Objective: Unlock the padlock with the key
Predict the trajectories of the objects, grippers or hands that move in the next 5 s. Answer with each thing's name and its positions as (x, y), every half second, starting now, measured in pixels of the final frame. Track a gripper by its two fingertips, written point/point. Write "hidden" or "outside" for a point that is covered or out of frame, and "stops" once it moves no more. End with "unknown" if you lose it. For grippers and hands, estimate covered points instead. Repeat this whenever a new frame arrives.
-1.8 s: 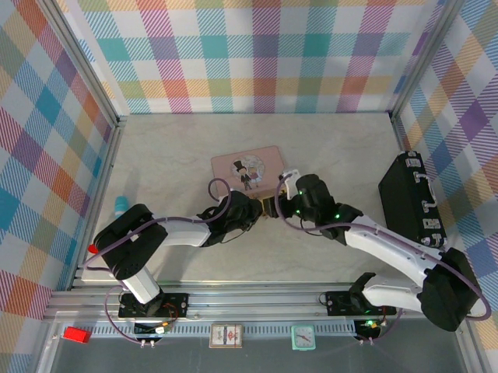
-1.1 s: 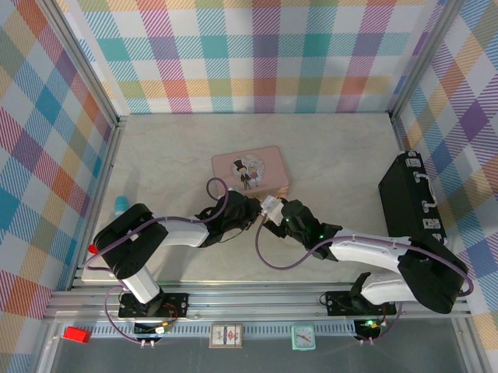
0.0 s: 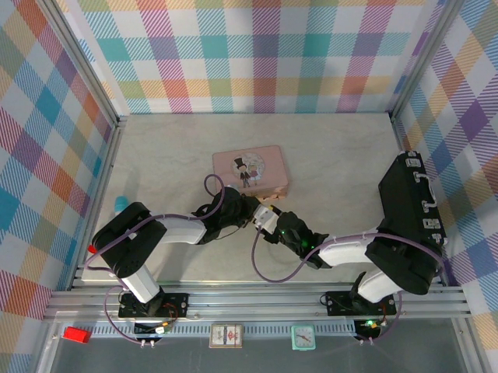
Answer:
robot's left gripper: (259, 205)/(260, 204) (259, 205)/(260, 203) (259, 205)/(260, 203) (259, 205)/(261, 203) (260, 207)/(262, 205) (263, 207)/(264, 205) (260, 211)/(267, 203) (232, 203)/(246, 191) (200, 195)/(223, 188) (207, 182)/(231, 176) (210, 185)/(233, 178)
robot's right gripper: (259, 220)/(266, 210) (261, 215)/(264, 212) (261, 214)/(263, 212) (263, 213)/(263, 212) (264, 216)/(264, 215) (265, 215)/(265, 215) (269, 218)/(269, 218) (272, 219)/(273, 219) (275, 217)/(284, 218) (261, 204)/(270, 202) (261, 200)/(269, 199)

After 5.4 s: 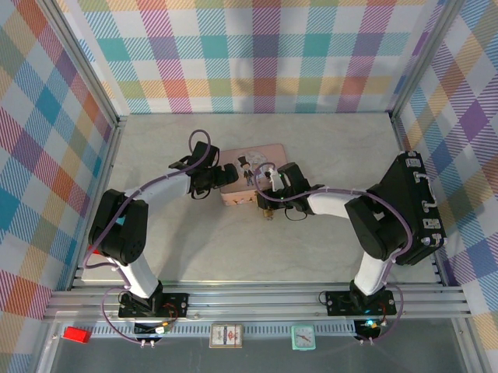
brass padlock: (267, 209) (263, 209) (261, 208) (261, 205) (262, 202) stops
small metal key: (270, 218) (265, 219) (260, 218) (257, 214) (256, 211) stops
robot's left gripper: (209, 185)/(231, 176) (205, 185)/(228, 175) (207, 190)/(227, 177) (211, 195)/(230, 181) (212, 196)/(231, 181) stops
robot's right gripper: (259, 200)/(264, 199) (259, 201)/(261, 201) (260, 197)/(261, 198) (264, 194)/(264, 194) (264, 192)/(265, 192) (266, 190)/(267, 190) (269, 189)/(269, 189) (269, 189)/(270, 190) (268, 190)/(270, 192) (265, 191)/(266, 193) (269, 190)/(269, 191)

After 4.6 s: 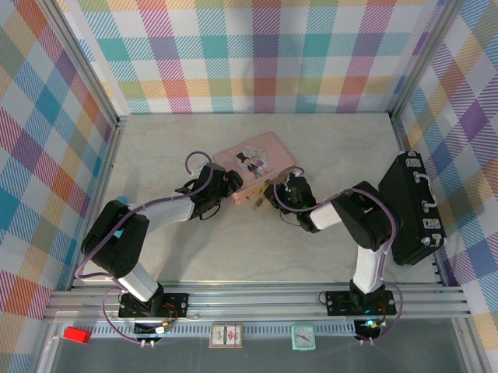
pink tin box: (254, 168) (254, 167) (254, 167) (255, 166) (254, 166) (254, 166) (255, 162) (257, 157) stops
brass padlock: (262, 199) (265, 199) (266, 198) (268, 193) (273, 187) (288, 187) (297, 199) (307, 211) (315, 221) (321, 229) (324, 230)
small metal key: (254, 207) (258, 207) (259, 207) (260, 200) (265, 195) (279, 194) (292, 209) (304, 223) (314, 234) (319, 241) (324, 242)
robot's left gripper: (216, 195)/(235, 181) (216, 195)/(235, 181) (216, 195)/(235, 181) (219, 197)/(239, 182) (220, 196)/(239, 181) (223, 190)/(243, 176) (228, 179)/(249, 167) (227, 168)/(249, 156) (206, 175)/(230, 164) (184, 197)/(208, 188) (178, 203)/(203, 195)
robot's right gripper: (264, 191)/(265, 192) (270, 190)/(270, 190) (270, 190)/(271, 190) (274, 185)/(274, 185) (281, 182)/(281, 182) (294, 180)/(294, 181) (296, 182)/(297, 182) (306, 198)/(307, 198) (322, 215)/(322, 215) (326, 222)/(327, 222) (325, 223)/(326, 224)

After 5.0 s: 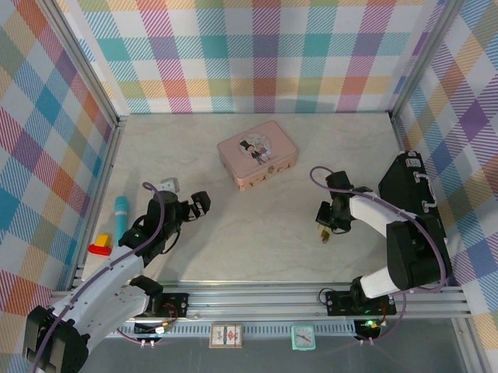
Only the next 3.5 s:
robot's left gripper: (178, 203)/(203, 195) (178, 202)/(202, 195) (174, 200)/(200, 193) (155, 188)/(184, 179) (156, 180)/(185, 177) (151, 190)/(178, 187) (153, 186)/(180, 182) (153, 186)/(180, 182)
robot's right gripper: (325, 223)/(326, 224) (324, 222)/(326, 223) (319, 206)/(331, 210) (315, 177)/(337, 177) (320, 164)/(344, 161) (321, 179)/(345, 174) (326, 183)/(348, 180) (327, 180)/(351, 179)

